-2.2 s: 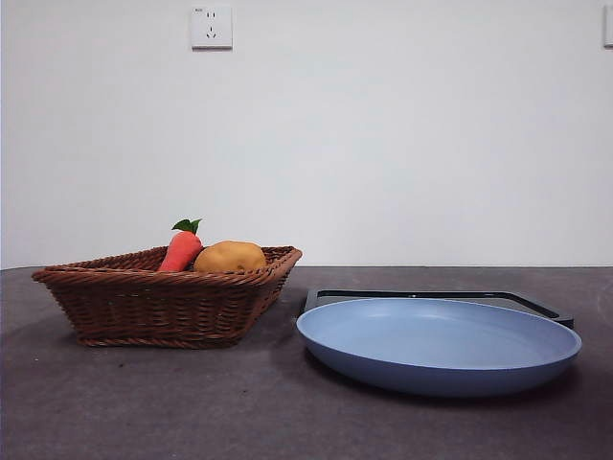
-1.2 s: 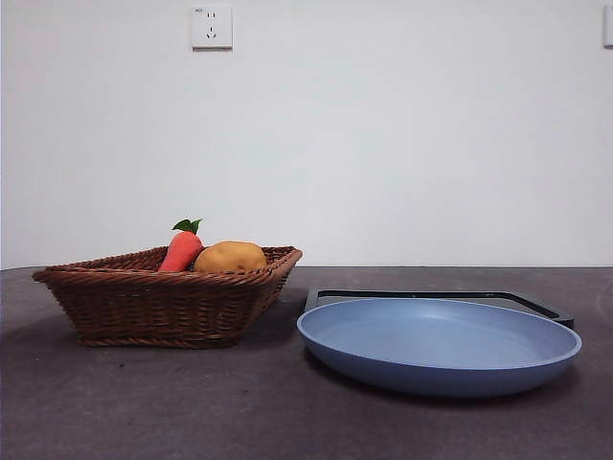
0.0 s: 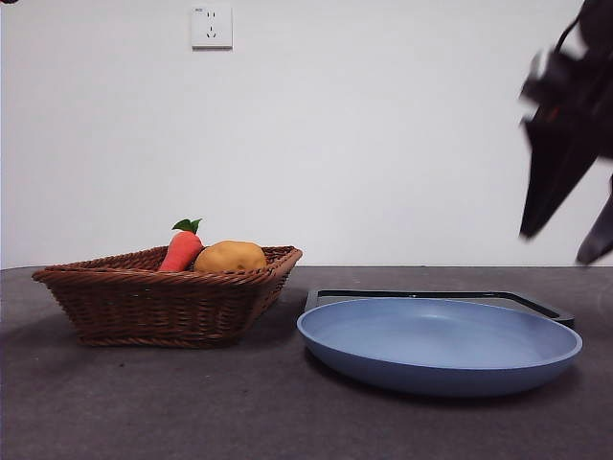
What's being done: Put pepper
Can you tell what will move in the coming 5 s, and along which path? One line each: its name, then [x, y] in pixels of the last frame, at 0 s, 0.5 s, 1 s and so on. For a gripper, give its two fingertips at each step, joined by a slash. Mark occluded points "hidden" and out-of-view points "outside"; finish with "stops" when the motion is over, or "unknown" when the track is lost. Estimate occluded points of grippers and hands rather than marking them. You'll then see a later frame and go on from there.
blue plate: [439, 345] [436, 343] [451, 280] [485, 159] [492, 134] [492, 133] [461, 168] [408, 204] [362, 222] [364, 205] [415, 210]
green pepper: hidden hidden hidden hidden hidden hidden [210, 96] [258, 143] [325, 204] [350, 190] [400, 198]
left gripper: outside outside outside [133, 229]/[168, 223] [155, 307]/[176, 301] [158, 312]/[174, 305] [187, 186]/[205, 180] [252, 165]/[271, 160] [308, 226]/[332, 222] [290, 184]/[327, 175] outside
right gripper: [525, 237]/[581, 263] [523, 310]/[558, 322] [548, 262]/[563, 269] [585, 147]/[599, 157] outside outside [541, 173]/[554, 180] [508, 188]/[520, 194] [465, 206]/[477, 211] [472, 199]/[482, 208] [512, 205]/[518, 220]

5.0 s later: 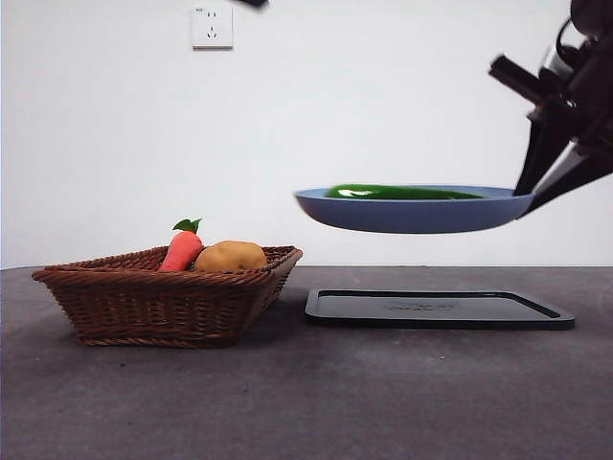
blue plate: [415, 208] [421, 260] [418, 294] stops
green pepper: [399, 195] [414, 253] [415, 287] stops
right gripper: [512, 203]/[518, 218] [501, 255]/[505, 269] [490, 286]/[509, 301] [484, 279]/[525, 298] outside outside outside outside outside outside outside

